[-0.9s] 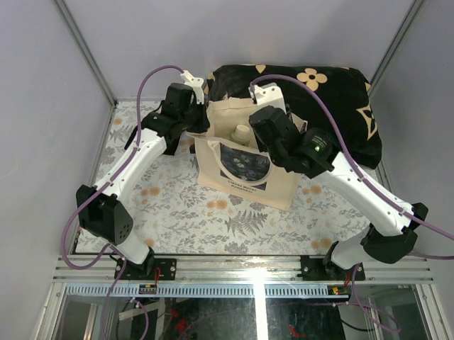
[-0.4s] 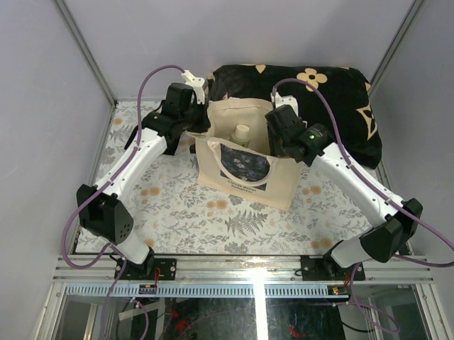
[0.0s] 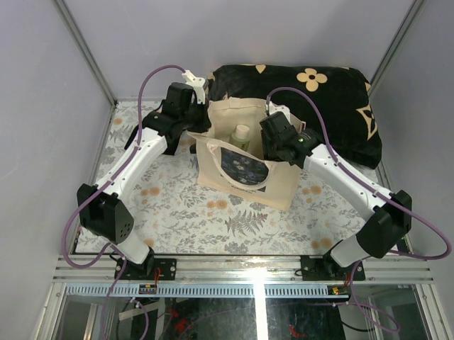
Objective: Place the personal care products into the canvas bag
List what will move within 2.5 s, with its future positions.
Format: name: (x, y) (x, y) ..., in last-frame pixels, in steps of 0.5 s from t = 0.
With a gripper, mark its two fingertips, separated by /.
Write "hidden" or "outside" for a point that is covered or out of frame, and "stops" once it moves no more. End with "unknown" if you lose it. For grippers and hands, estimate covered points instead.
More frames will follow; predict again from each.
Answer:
robot's left gripper: (211, 124)/(211, 124) (211, 124)/(211, 124) (210, 122)/(213, 122) (197, 113)/(220, 115) (161, 92)/(188, 91) (143, 120)/(167, 117)
robot's right gripper: (270, 155)/(284, 153) (267, 156)/(290, 152) (264, 145)/(291, 140) (265, 112)/(295, 107) (273, 93)/(300, 89) (333, 115)/(359, 118)

